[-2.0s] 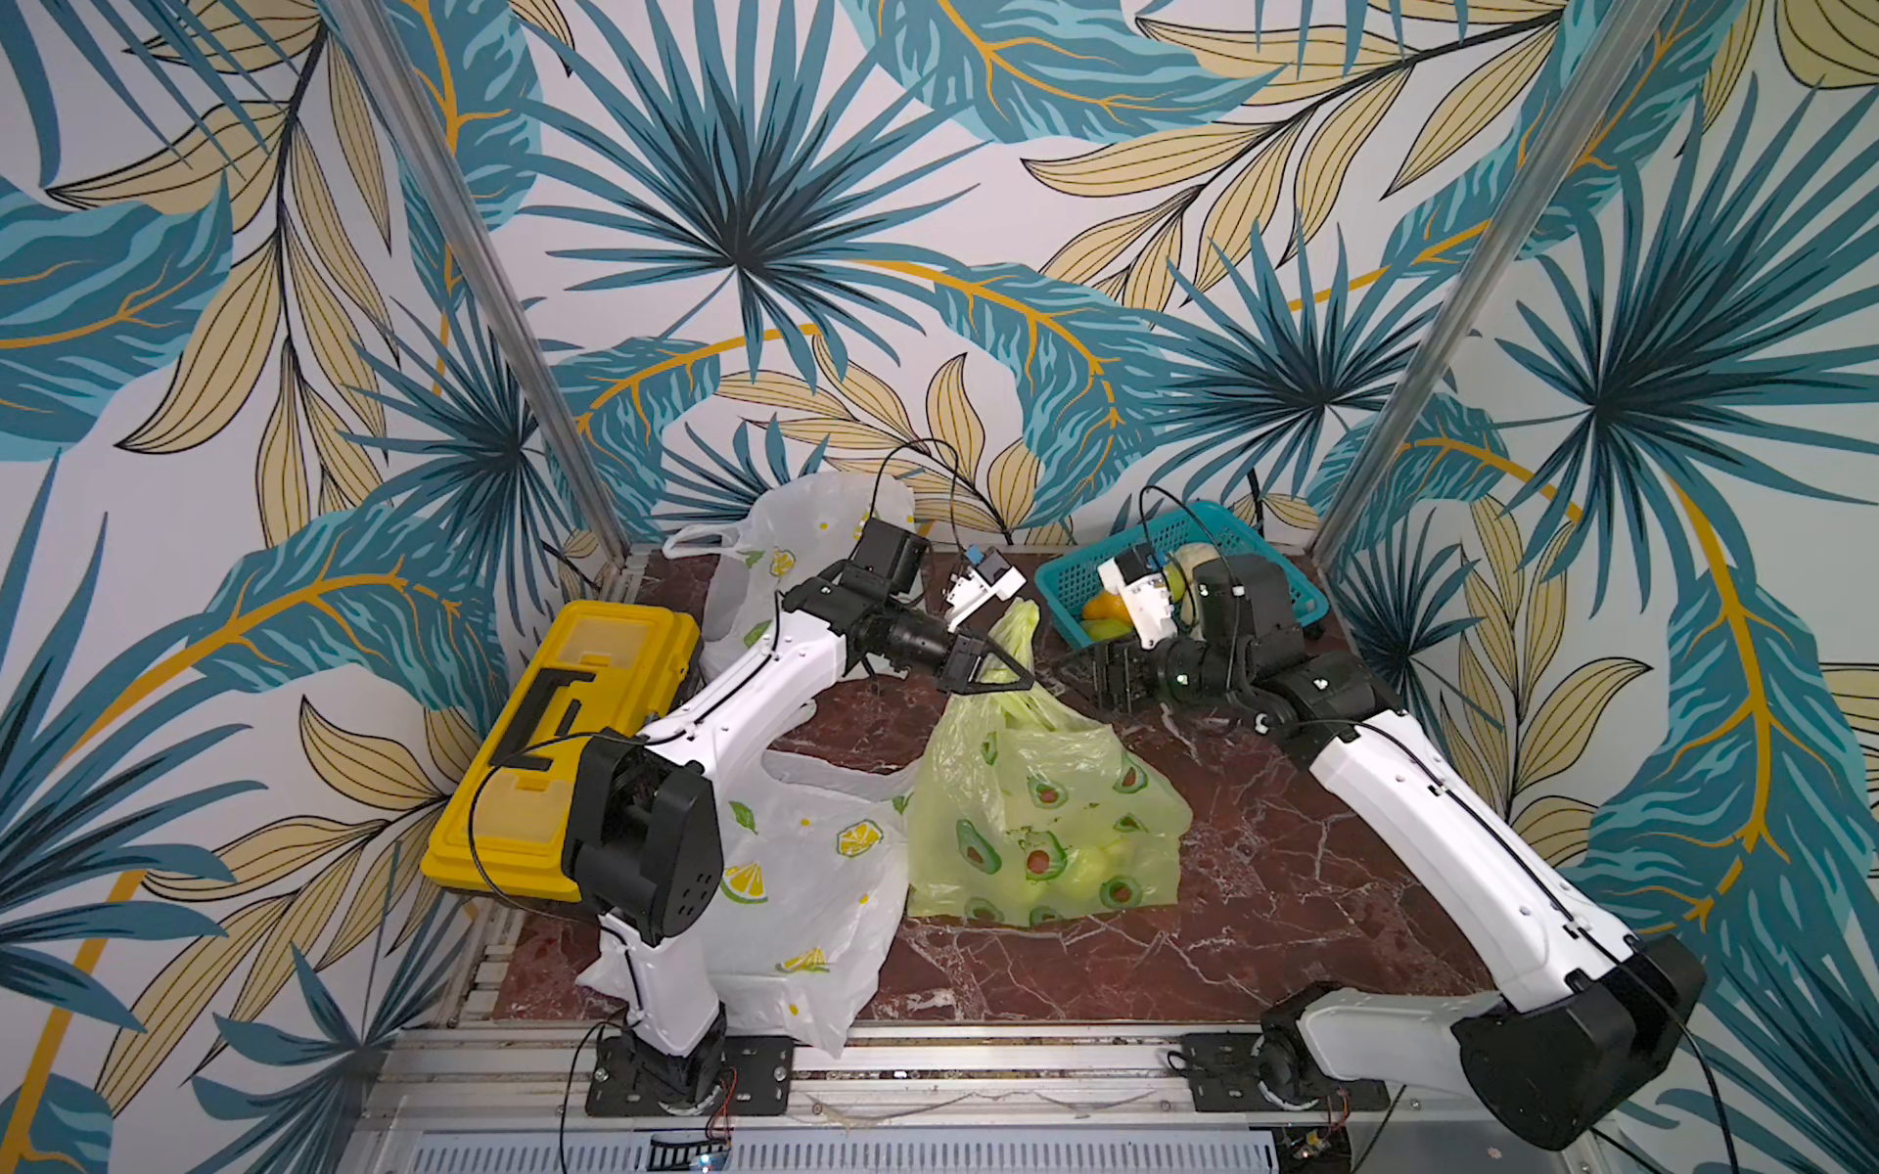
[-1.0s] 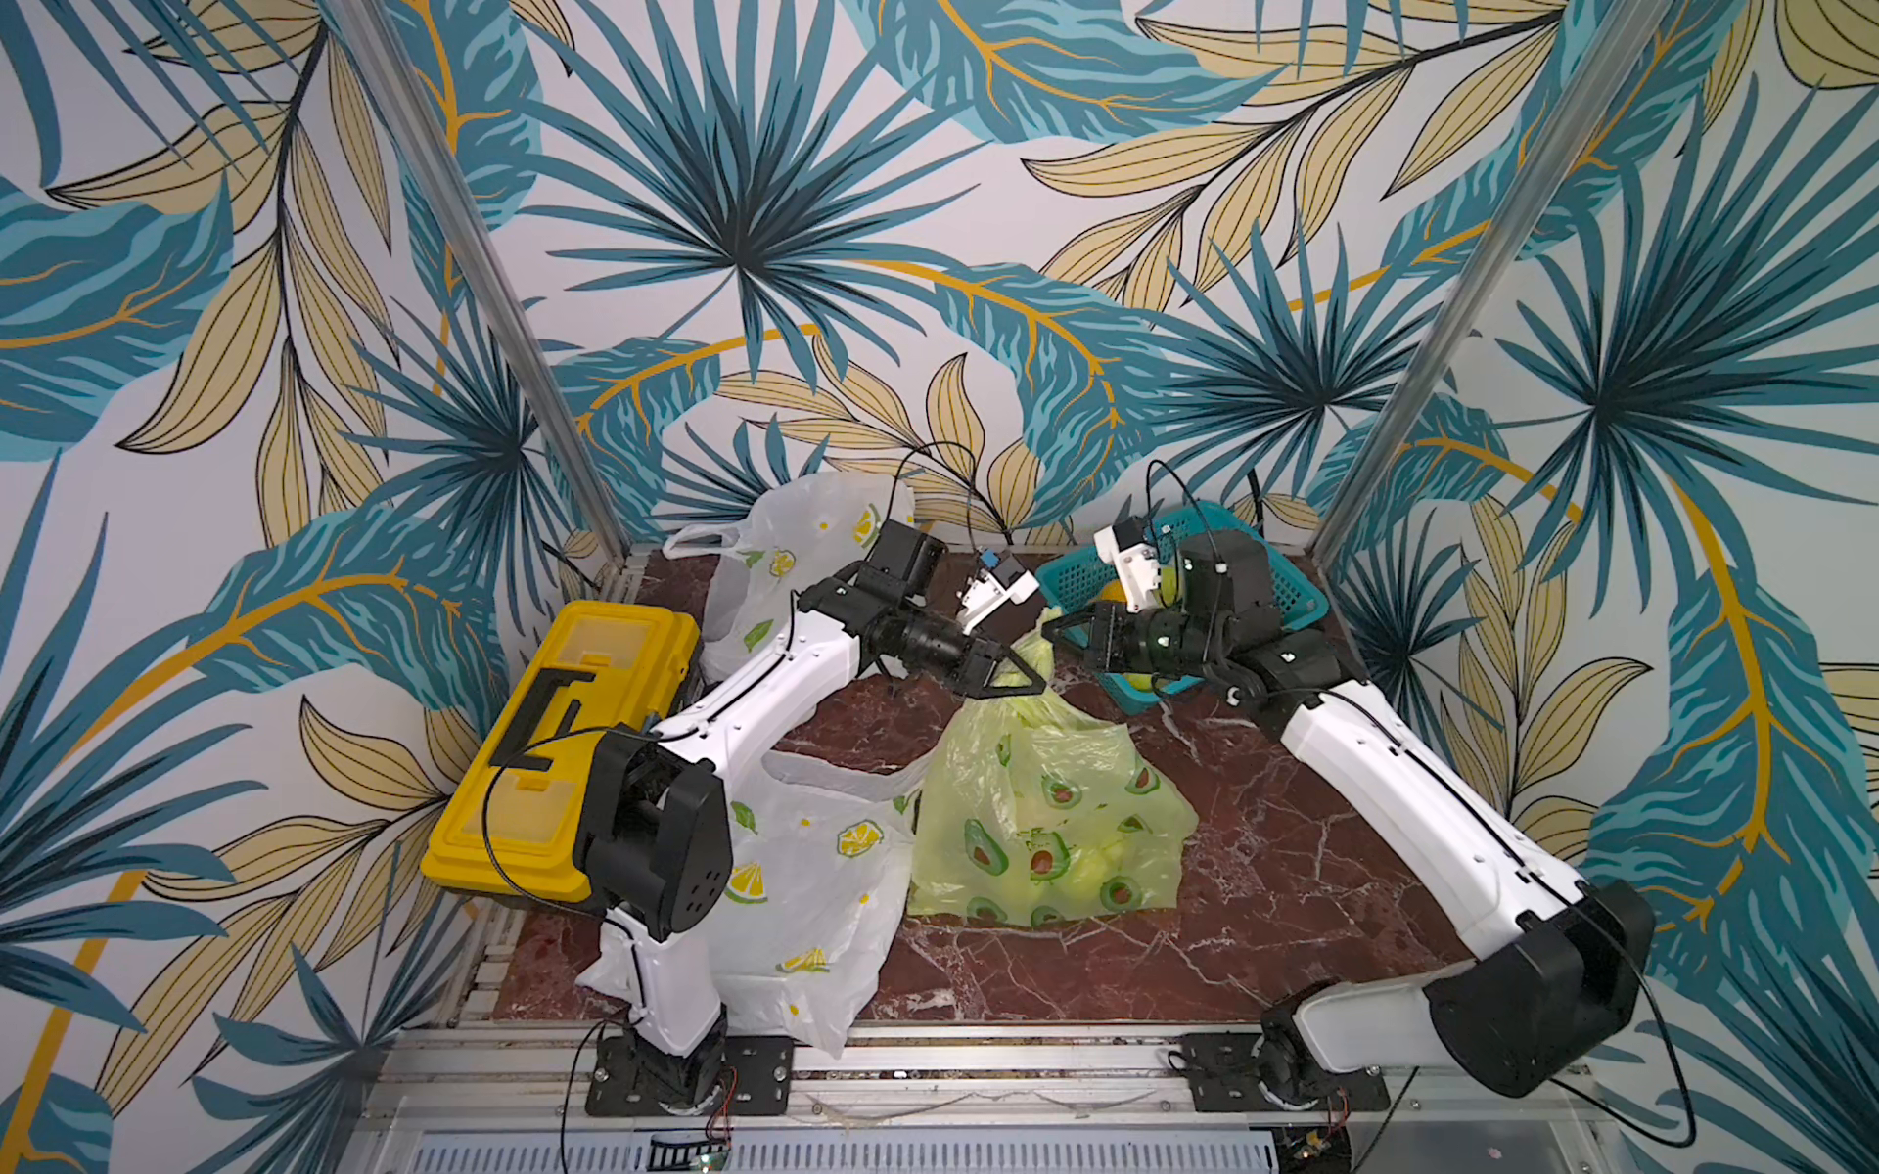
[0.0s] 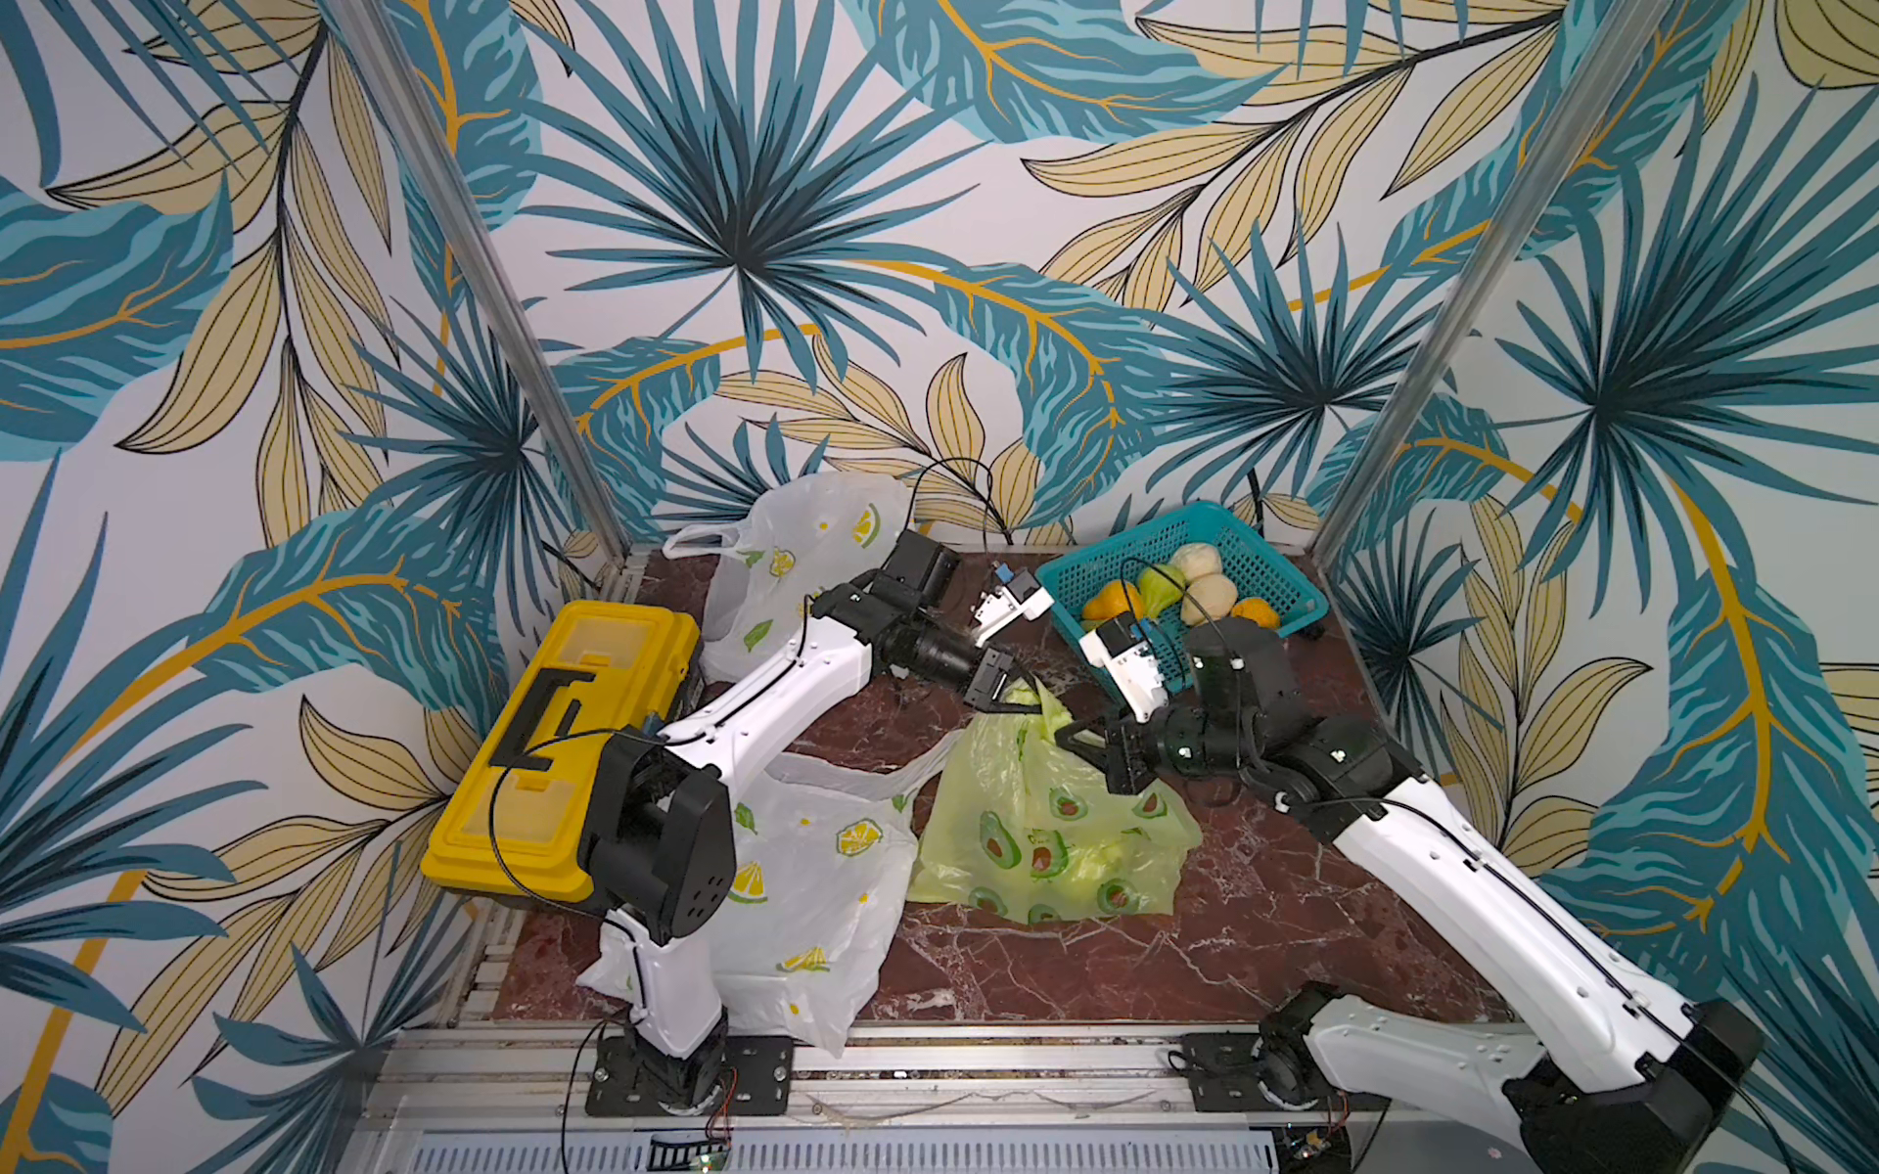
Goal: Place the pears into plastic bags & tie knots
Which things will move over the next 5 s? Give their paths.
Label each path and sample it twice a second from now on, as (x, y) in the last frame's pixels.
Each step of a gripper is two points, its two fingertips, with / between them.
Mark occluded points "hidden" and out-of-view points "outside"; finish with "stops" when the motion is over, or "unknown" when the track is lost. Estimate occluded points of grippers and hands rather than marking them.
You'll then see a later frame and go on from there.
green avocado-print plastic bag with pears: (1048, 813) (1046, 815) (1043, 818) (1042, 819) (1045, 821) (1045, 822) (1045, 821) (1039, 811) (1028, 792) (1020, 779) (1021, 770)
robot's left gripper: (1051, 702)/(1051, 702) (1034, 700)/(1039, 703) (1017, 695)/(1025, 702) (1019, 699)/(1030, 707) (1028, 702)/(1028, 703) (1040, 709)/(1040, 710) (1043, 710)/(1043, 711) (1016, 694)/(1025, 713) (1058, 731)/(1064, 754) (986, 666)/(999, 689) (1055, 736)/(1062, 750)
robot's right gripper: (1057, 742)/(1058, 742) (1033, 737)/(1033, 736) (1027, 737)/(1028, 736) (1025, 739)/(1026, 739) (1045, 744)/(1072, 718) (1050, 743)/(1083, 710) (1036, 726)/(1048, 714) (1031, 701)/(1032, 700) (1033, 667)/(1033, 667) (1027, 672)/(1028, 672) (1042, 655)/(1043, 655)

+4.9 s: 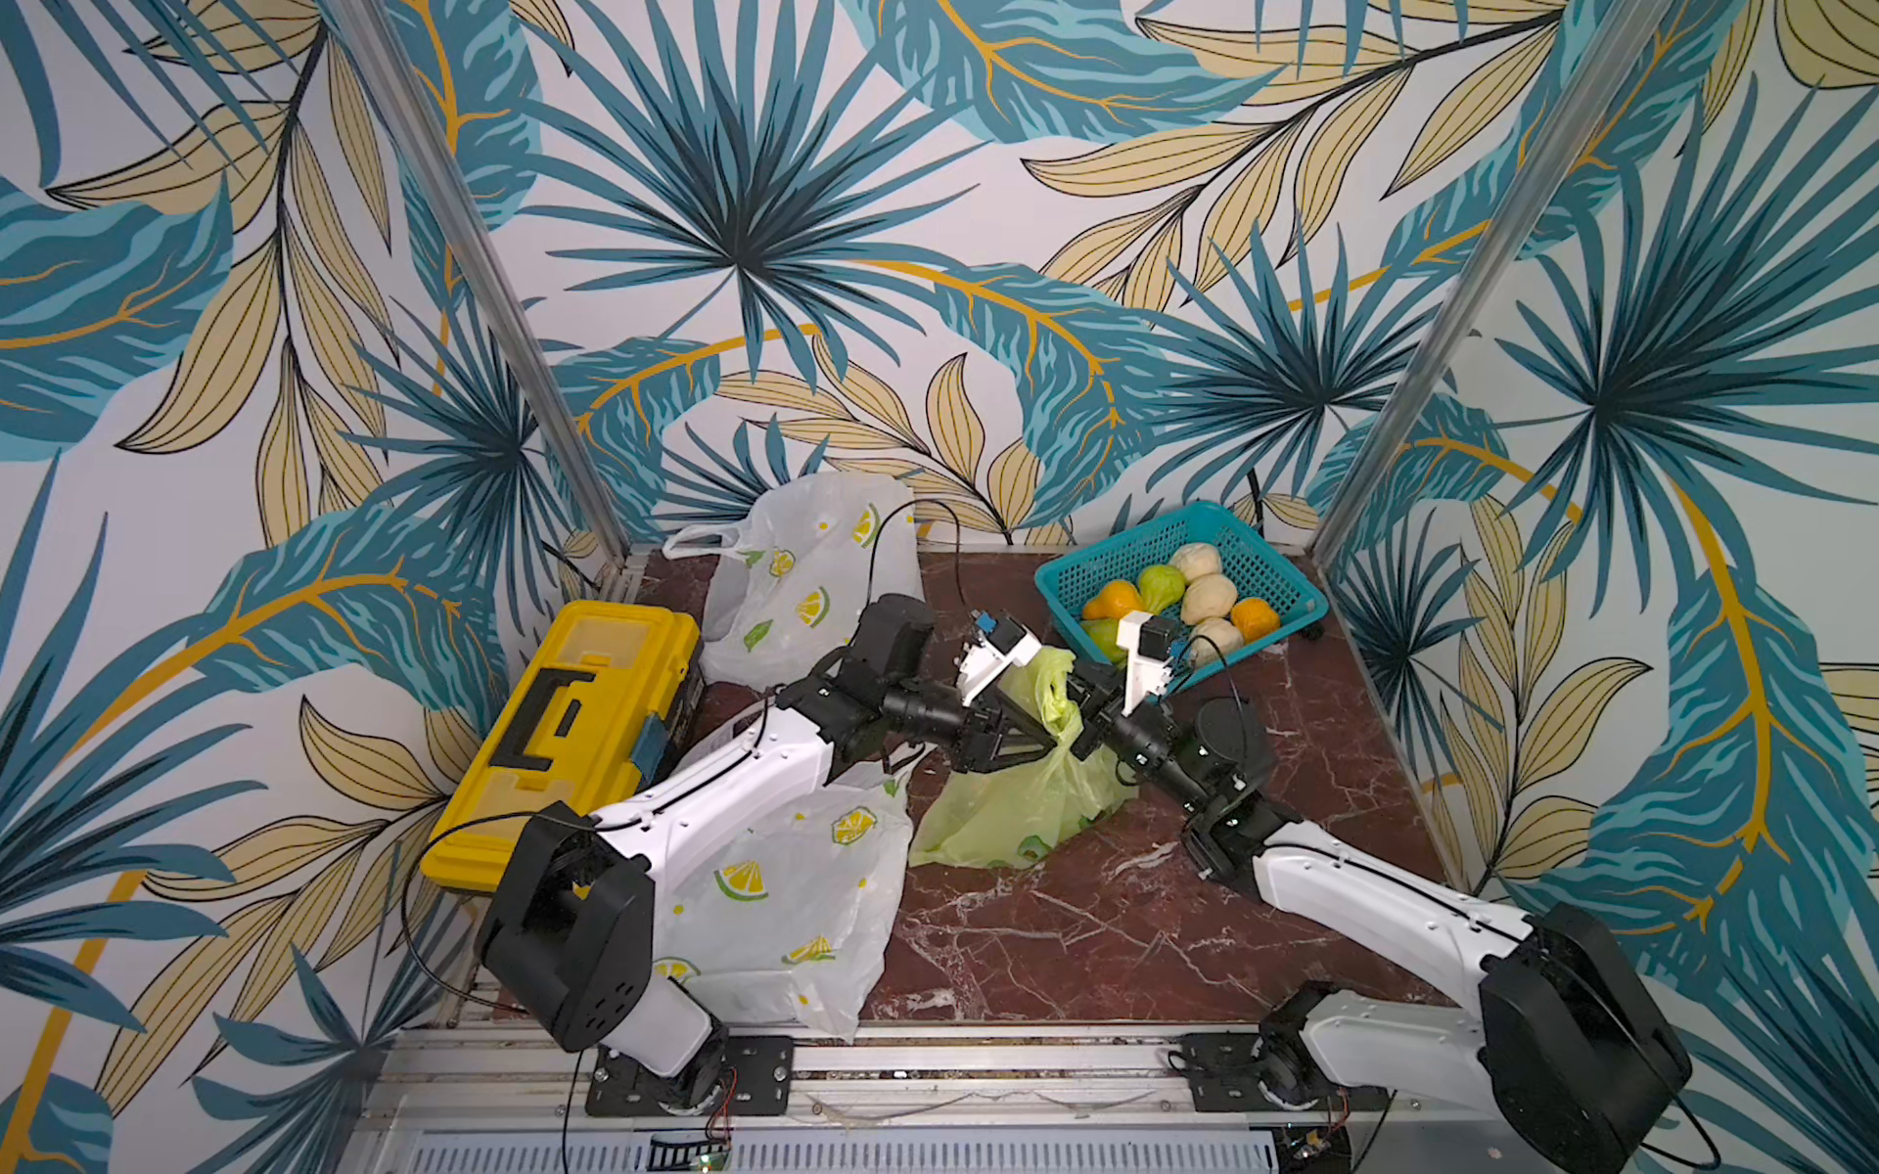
robot's left gripper: (1047, 734)/(1054, 748) (992, 708)/(1005, 720) (1025, 693)/(1054, 735) (1006, 682)/(1009, 687) (1012, 682)/(1015, 689) (997, 665)/(1013, 691) (993, 639)/(1017, 695) (1024, 637)/(1032, 678) (1016, 653)/(1017, 655) (1015, 648)/(1016, 652) (986, 623)/(987, 623)
robot's right gripper: (1039, 655)/(1040, 655) (1031, 659)/(1031, 659) (1053, 670)/(1069, 664) (1095, 686)/(1127, 676) (1043, 691)/(1076, 677) (1040, 680)/(1045, 679) (1001, 622)/(1003, 622) (986, 629)/(987, 629) (999, 611)/(1016, 613) (993, 579)/(993, 579) (1053, 626)/(1084, 624)

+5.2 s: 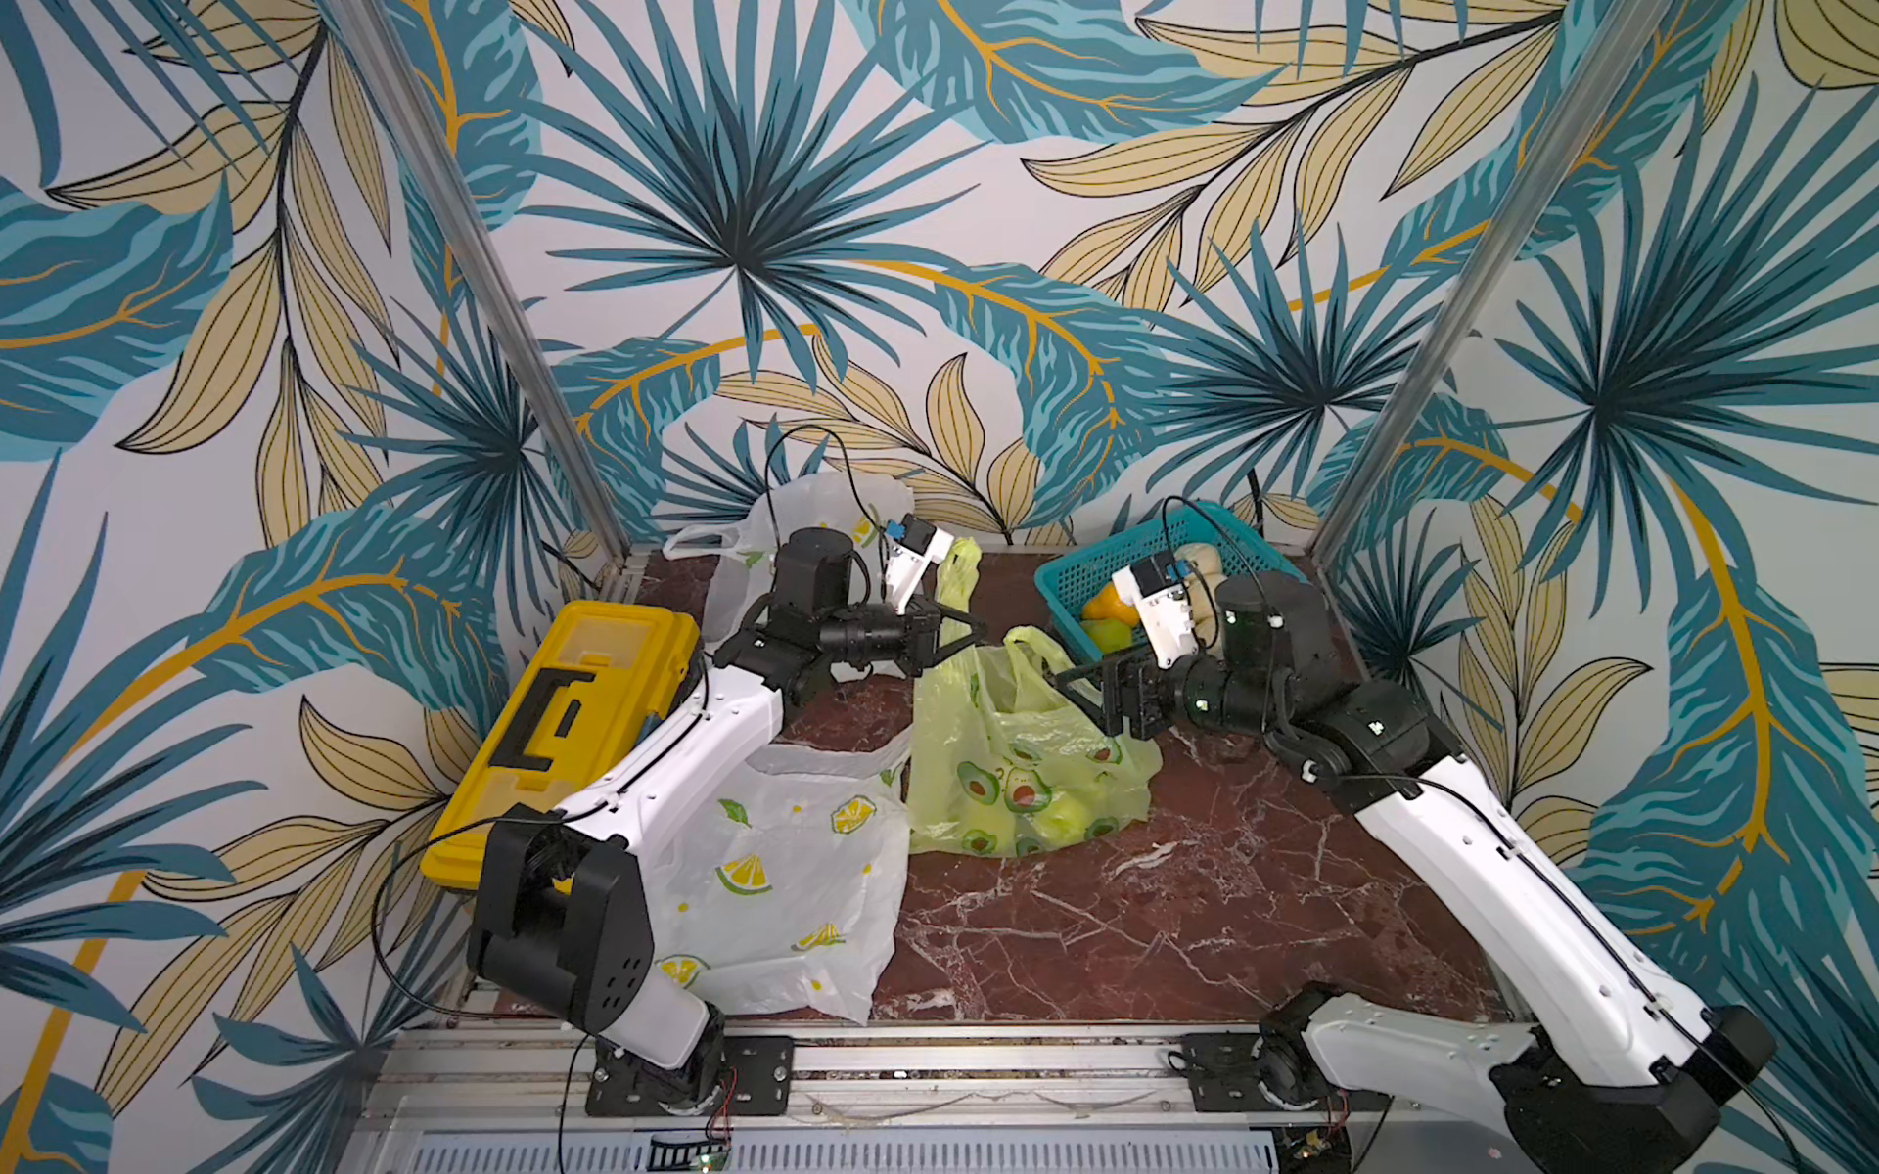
green avocado-print plastic bag with pears: (1022, 743) (1022, 743) (1025, 740) (1033, 749) (1041, 758) (1042, 759) (1042, 757) (1039, 757) (1040, 758) (1042, 766) (1039, 778)
robot's left gripper: (988, 627)/(988, 628) (990, 627)/(990, 628) (968, 626)/(969, 626) (1014, 639)/(1014, 639) (1027, 655)/(1027, 656) (1024, 664)/(1029, 672) (1014, 654)/(1014, 655) (1009, 652)/(1010, 653) (1011, 657)/(1012, 657) (1031, 684)/(1032, 684) (1033, 697)/(1036, 700)
robot's right gripper: (1059, 680)/(1103, 662) (1003, 679)/(1061, 649) (1068, 636)/(1070, 636) (1077, 659)/(1107, 652) (1018, 586)/(1058, 579) (1002, 577)/(1002, 577) (1049, 572)/(1080, 575) (1096, 689)/(1144, 678) (1082, 671)/(1089, 668) (1082, 687)/(1082, 686) (1058, 708)/(1059, 708)

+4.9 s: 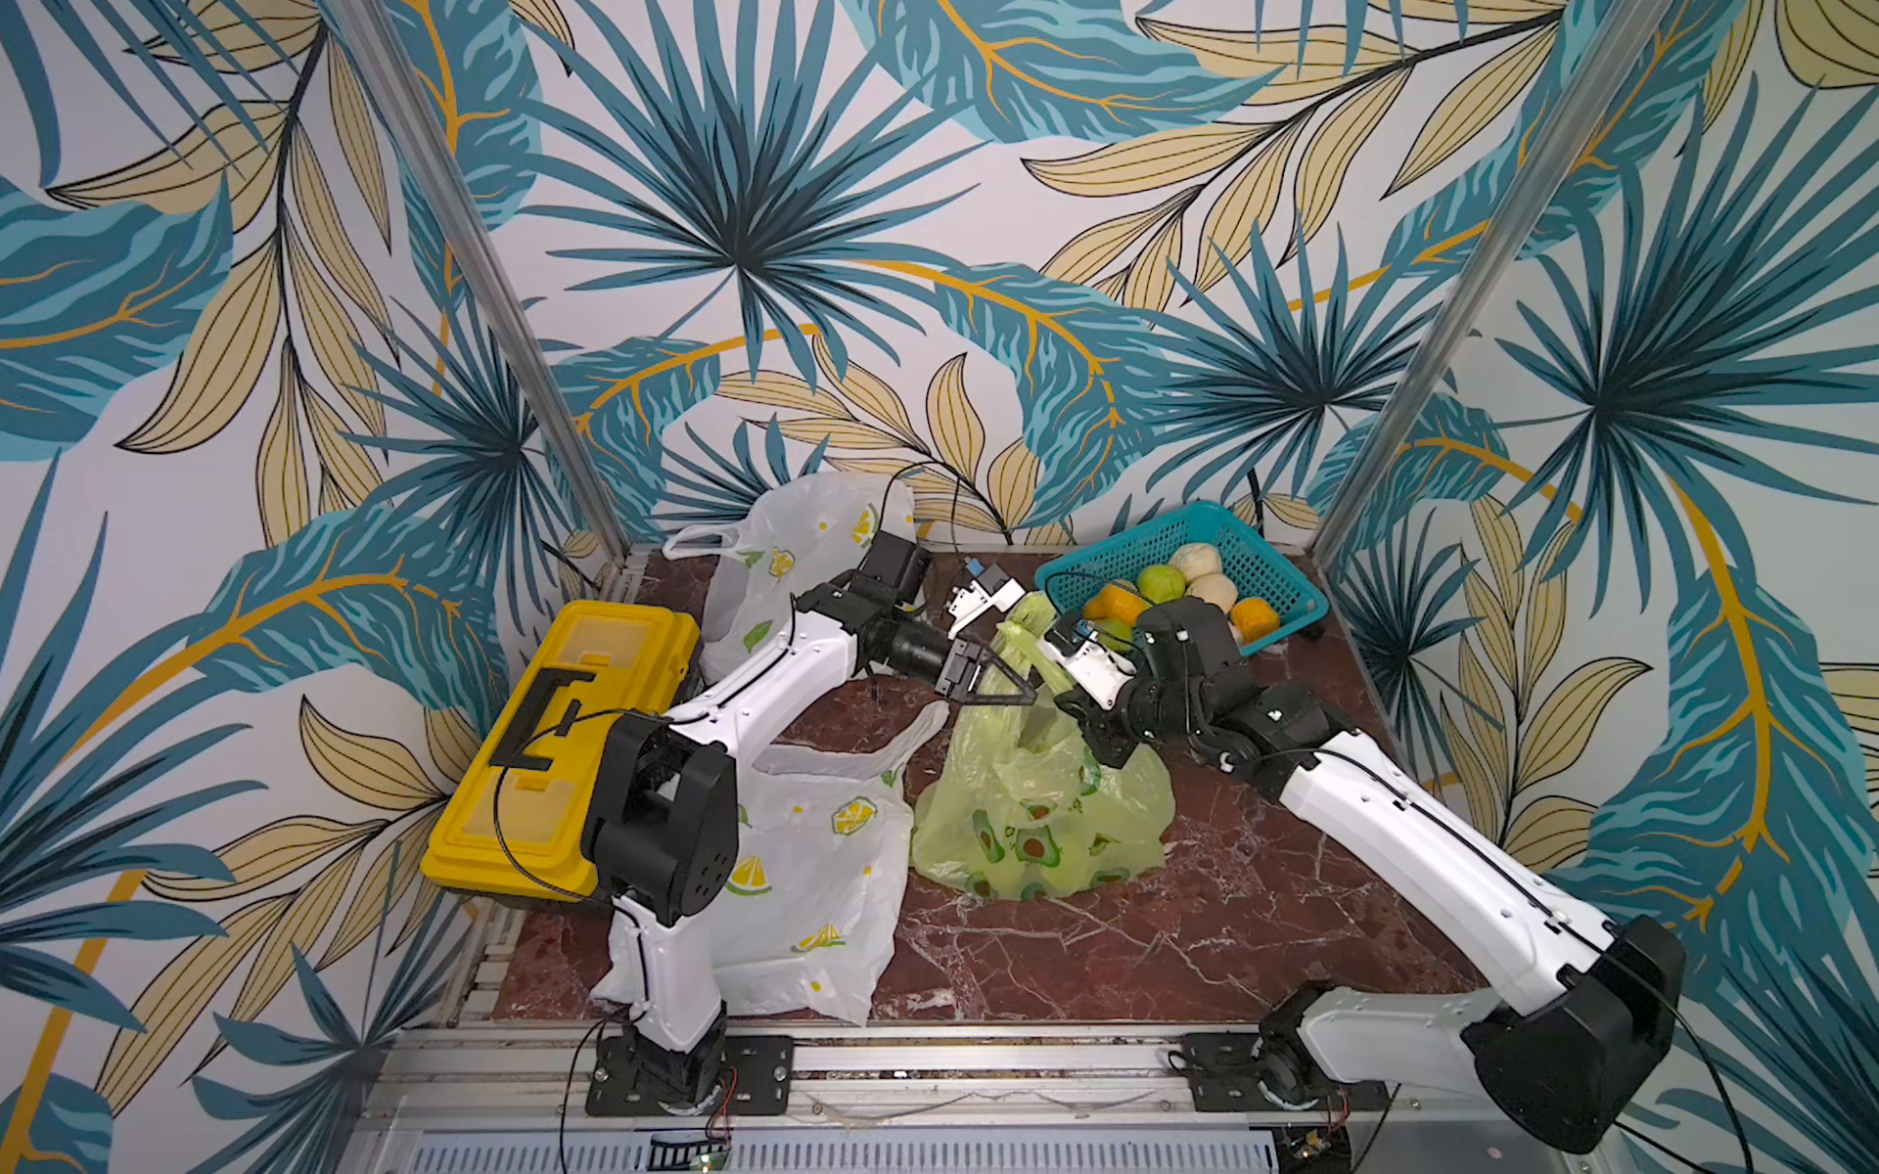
robot's right gripper: (1058, 703)/(1058, 702) (1049, 717)/(1049, 716) (1053, 713)/(1053, 712) (1050, 718)/(1050, 717) (1048, 718)/(1048, 717) (1049, 639)/(1079, 634) (1031, 600)/(1035, 600) (1060, 608)/(1060, 608) (1064, 696)/(1065, 696) (1025, 721)/(1025, 721) (1025, 721)/(1025, 721)

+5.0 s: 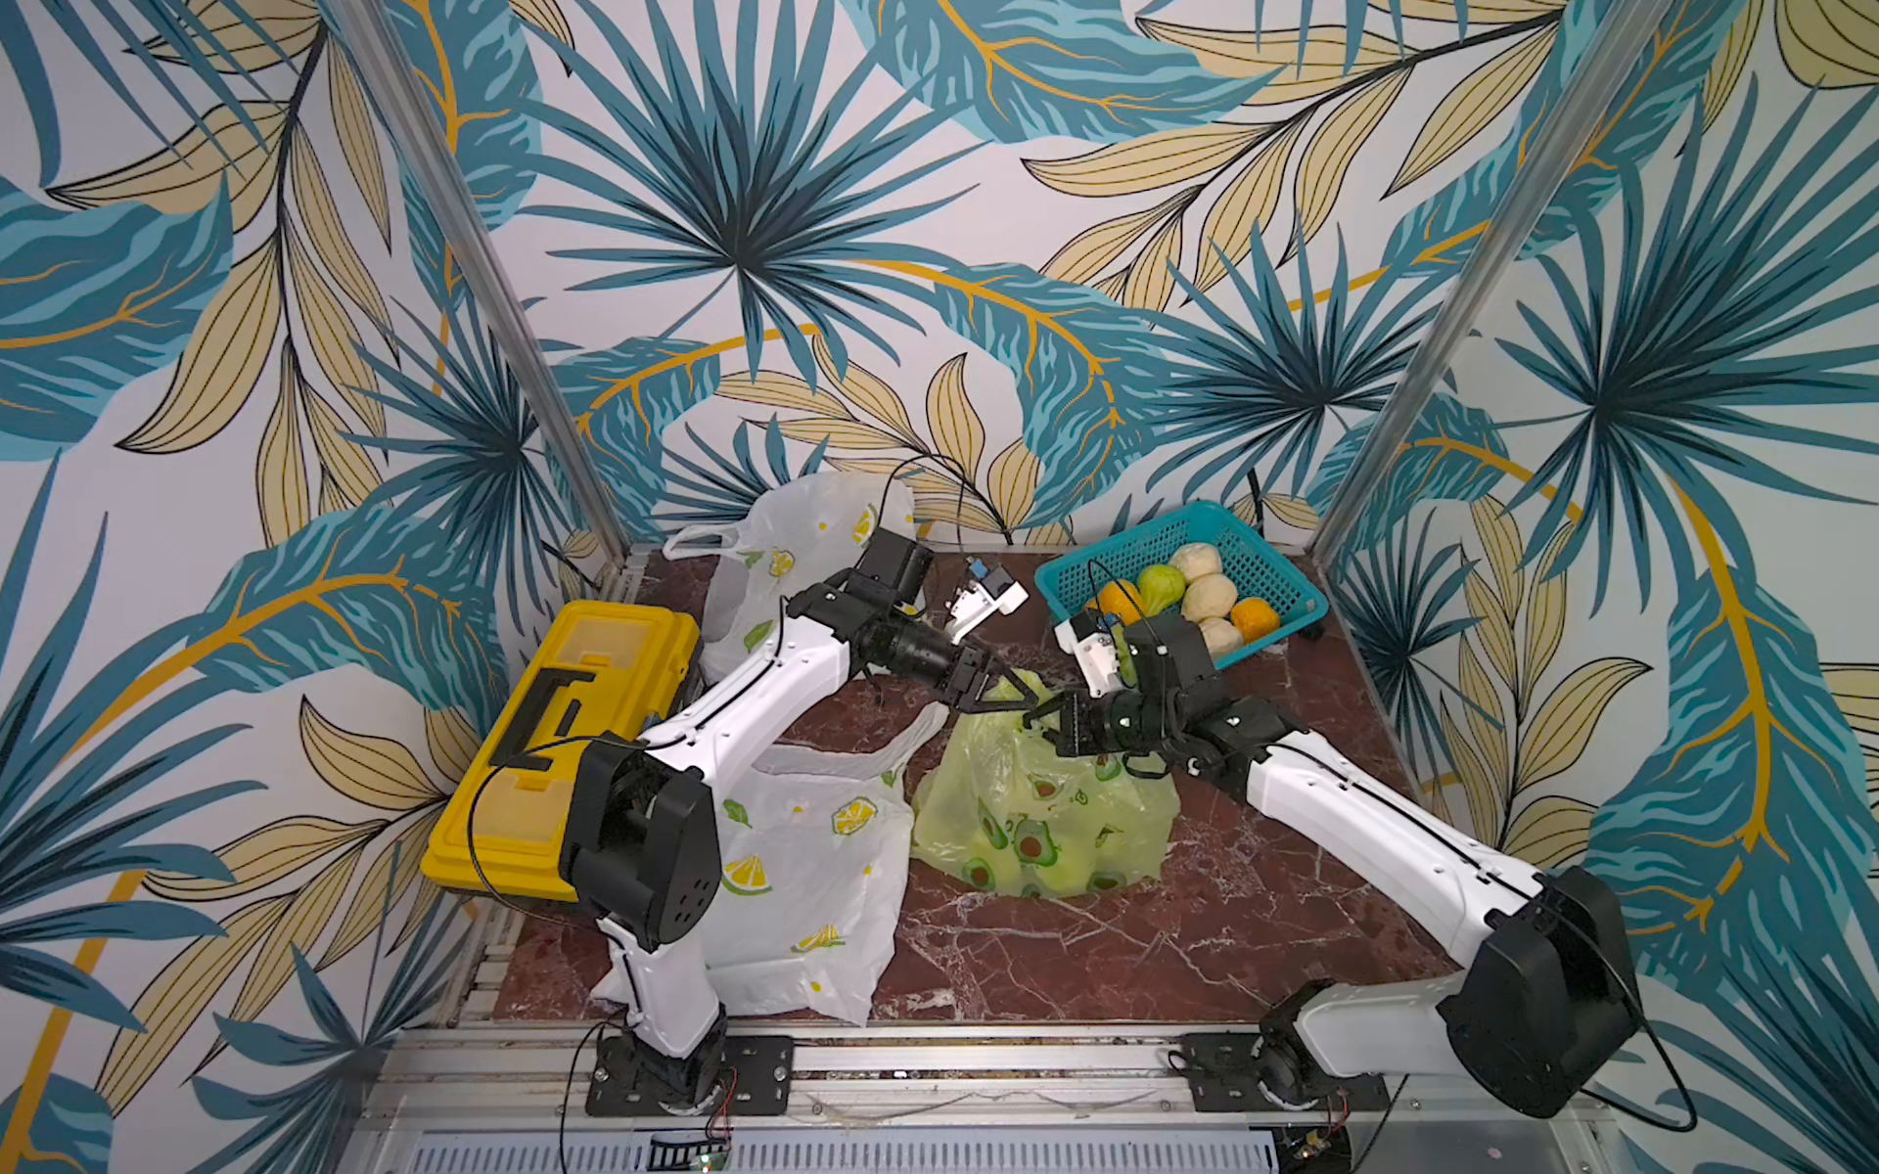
green avocado-print plastic bag with pears: (1042, 798) (1042, 792) (1043, 793) (1044, 794) (1042, 797) (1036, 805) (1015, 790) (1011, 777) (1006, 768) stops
robot's left gripper: (1020, 689)/(1033, 700) (1024, 676)/(1037, 684) (1033, 683)/(1034, 684) (1049, 689)/(1049, 690) (1043, 684)/(1045, 687) (1038, 725)/(1047, 738) (1010, 710)/(1019, 724) (1011, 677)/(1023, 687) (992, 691)/(1003, 698) (999, 674)/(1009, 684) (988, 659)/(989, 659)
robot's right gripper: (1025, 721)/(1025, 721) (1024, 722)/(1024, 722) (1039, 721)/(1050, 718) (1047, 713)/(1078, 684) (1034, 701)/(1035, 701) (1034, 681)/(1034, 681) (1030, 670)/(1030, 669) (1022, 656)/(1022, 656) stops

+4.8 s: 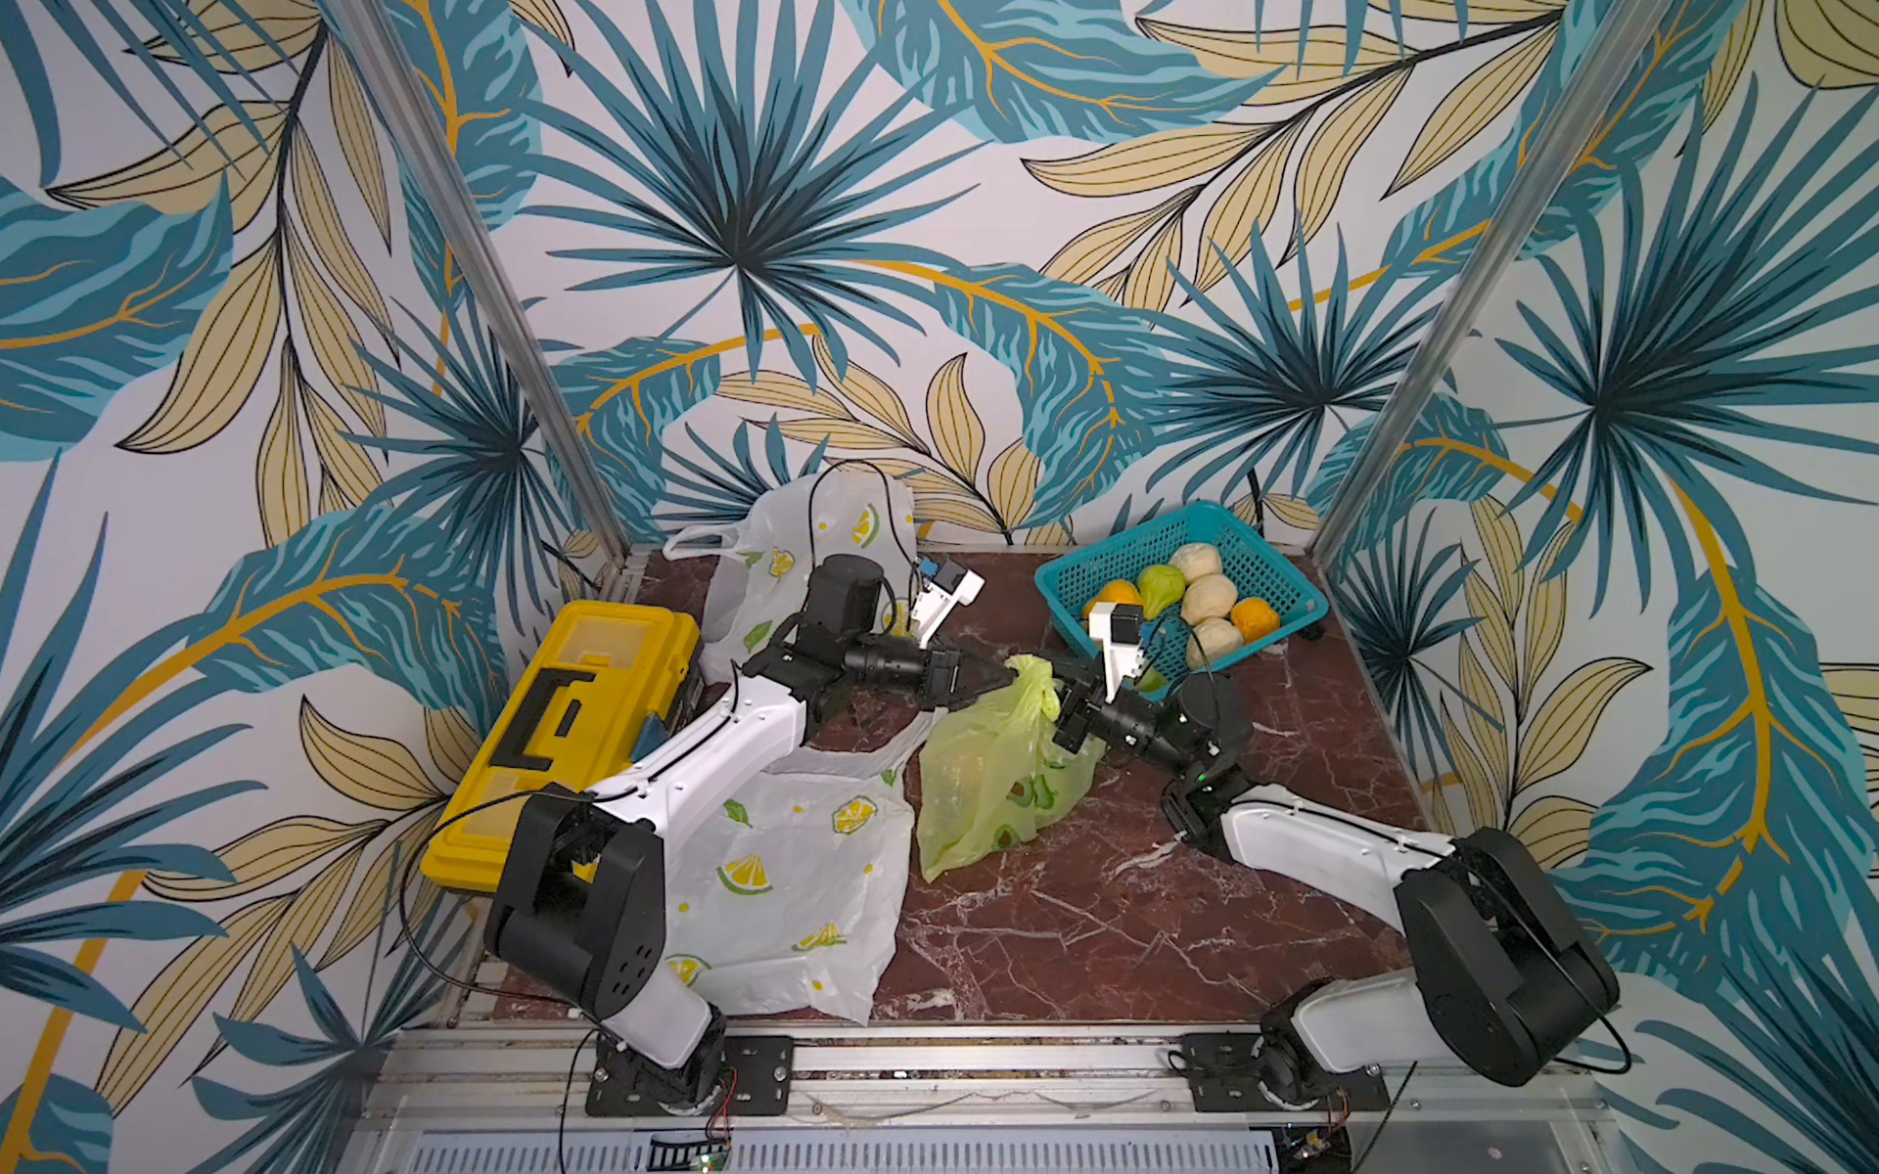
robot's left gripper: (1008, 674)/(1009, 675) (980, 653)/(987, 660) (1008, 691)/(1016, 700) (965, 702)/(977, 714) (964, 645)/(977, 661) (979, 657)/(987, 668) (981, 661)/(982, 663) (978, 666)/(982, 673) (980, 670)/(986, 678) (984, 672)/(984, 673) (976, 664)/(977, 664)

